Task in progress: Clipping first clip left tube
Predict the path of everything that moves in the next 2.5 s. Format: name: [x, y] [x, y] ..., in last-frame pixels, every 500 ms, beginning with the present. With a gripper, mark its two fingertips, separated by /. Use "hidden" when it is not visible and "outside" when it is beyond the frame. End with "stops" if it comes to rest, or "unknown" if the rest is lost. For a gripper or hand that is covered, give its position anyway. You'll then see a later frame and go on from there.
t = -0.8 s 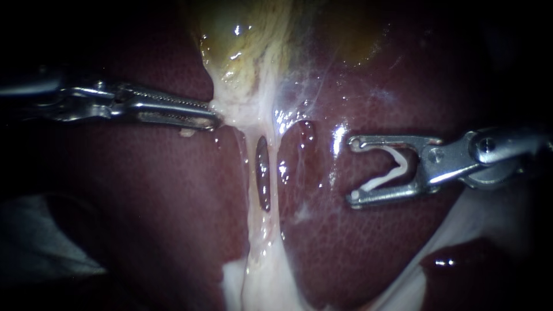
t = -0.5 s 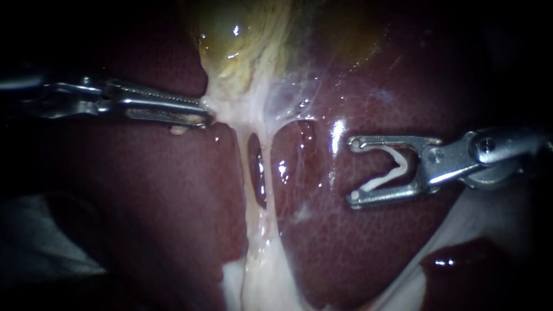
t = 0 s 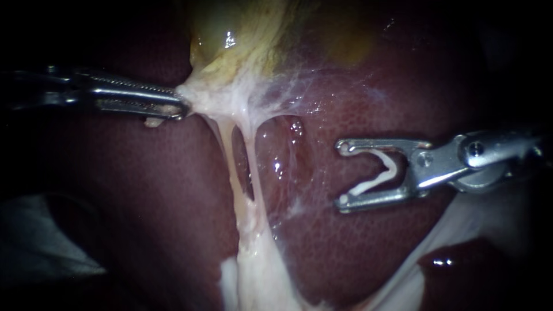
white surgical clip: [373, 173] [308, 197] [288, 200] [270, 205] [252, 219] [237, 231]
beige tissue tube: [232, 167] [232, 167] [232, 167] [232, 167] [230, 173] [228, 180]
right gripper: [340, 147]/[338, 205] [276, 174]/[274, 231] [259, 178]/[256, 231] [244, 183]/[239, 232] [223, 197]/[222, 247] [205, 209]/[207, 260]

